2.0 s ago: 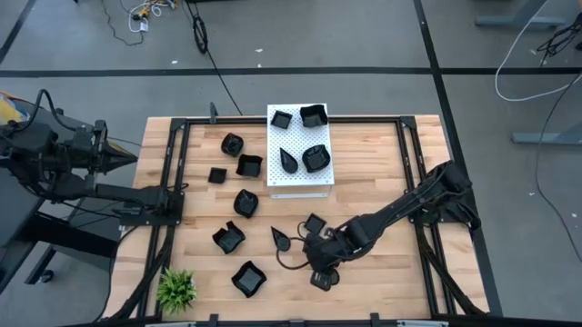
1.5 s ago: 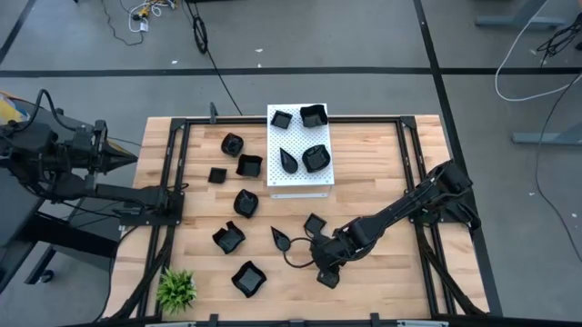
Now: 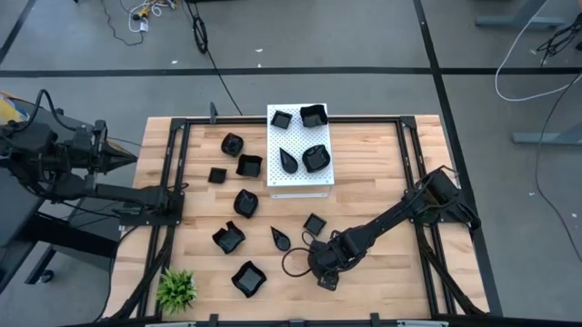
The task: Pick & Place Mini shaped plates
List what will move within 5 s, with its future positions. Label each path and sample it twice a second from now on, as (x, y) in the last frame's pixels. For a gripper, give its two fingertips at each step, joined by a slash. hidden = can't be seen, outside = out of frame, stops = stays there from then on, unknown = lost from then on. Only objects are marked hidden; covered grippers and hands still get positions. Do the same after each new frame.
black teardrop mini plate: hidden hidden hidden hidden (290, 252) (280, 212) (280, 174) (285, 160) stops
robot's right gripper: (323, 274)/(326, 262) (325, 270)/(327, 265) (324, 271)/(325, 270) (318, 269)/(318, 268) (295, 251)/(295, 251) (273, 207)/(273, 206) (282, 166)/(282, 166) (286, 146)/(287, 146) (289, 146)/(289, 146) (287, 149)/(287, 149) (287, 151)/(287, 151)

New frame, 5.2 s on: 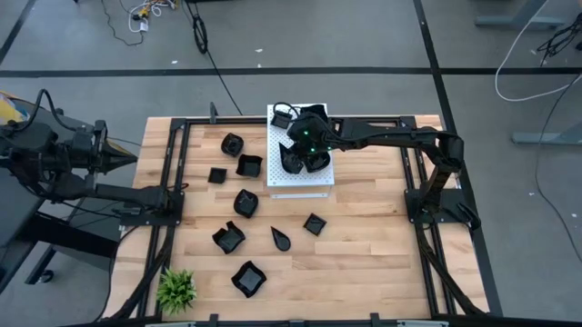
robot's right gripper: (287, 151)/(287, 151) (286, 152)/(288, 150) (286, 152)/(289, 148) (301, 163)/(303, 159) (321, 189)/(324, 186) (334, 211)/(337, 208) (329, 226)/(332, 223) (322, 230)/(331, 225) (314, 233)/(323, 230) (319, 227)/(327, 225) (320, 227)/(327, 225)

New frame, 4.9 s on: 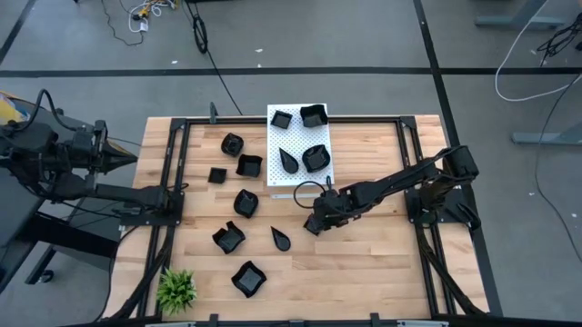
black square mini plate: (315, 224) (315, 224) (315, 224) (311, 226) (307, 225) (302, 224) (286, 207) (268, 186) (260, 159) (268, 123) (277, 111)
robot's right gripper: (319, 228)/(327, 225) (319, 224)/(326, 221) (319, 225)/(326, 223) (318, 226)/(321, 225) (315, 226)/(316, 225) (313, 227)/(313, 227) (299, 224)/(299, 224) (277, 200)/(277, 200) (268, 154)/(268, 154) (276, 124)/(276, 124) (283, 118)/(283, 118)

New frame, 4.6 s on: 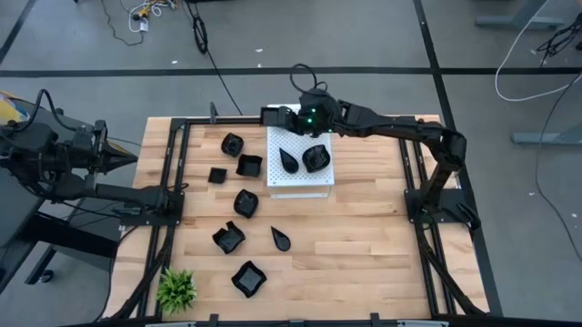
black square mini plate: (270, 116) (279, 110) (280, 109) (278, 112) (280, 114) (279, 116) stops
robot's right gripper: (278, 122)/(278, 122) (284, 117)/(284, 117) (287, 115)/(287, 115) (282, 117)/(282, 117) (285, 119)/(285, 119) (282, 120)/(282, 120) (282, 122)/(283, 122) (282, 122)/(283, 123) (281, 121)/(284, 124) (275, 119)/(279, 123) (273, 117)/(276, 119)

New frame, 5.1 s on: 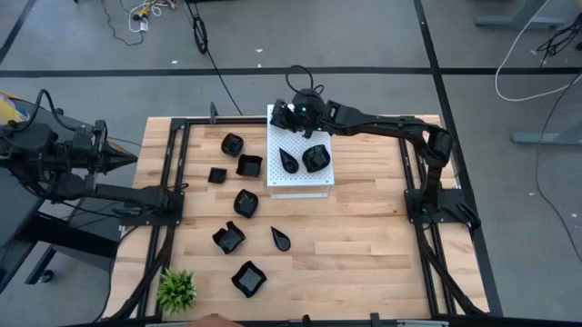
robot's right gripper: (273, 117)/(276, 119) (277, 111)/(280, 110) (276, 118)/(278, 114) (270, 154)/(271, 149) (273, 178)/(273, 173) (292, 197)/(291, 192) (302, 211)/(301, 206) (307, 230)/(305, 225) (306, 242)/(304, 236) (301, 249)/(300, 241) (289, 245)/(289, 234)

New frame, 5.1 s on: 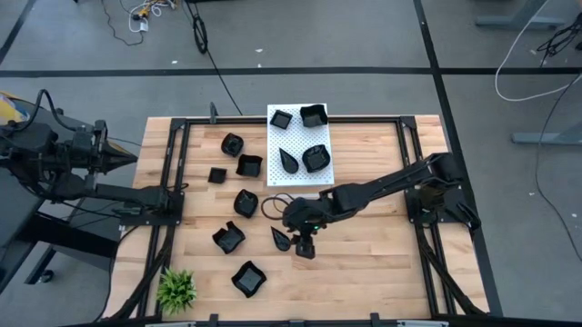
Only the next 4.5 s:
robot's right gripper: (288, 244)/(288, 233) (286, 243)/(287, 232) (283, 237)/(284, 227) (288, 217)/(287, 209) (318, 191)/(318, 191) (348, 178)/(348, 178) (373, 175)/(373, 175) (393, 173)/(393, 173) (412, 160)/(412, 160) (427, 159)/(427, 159)

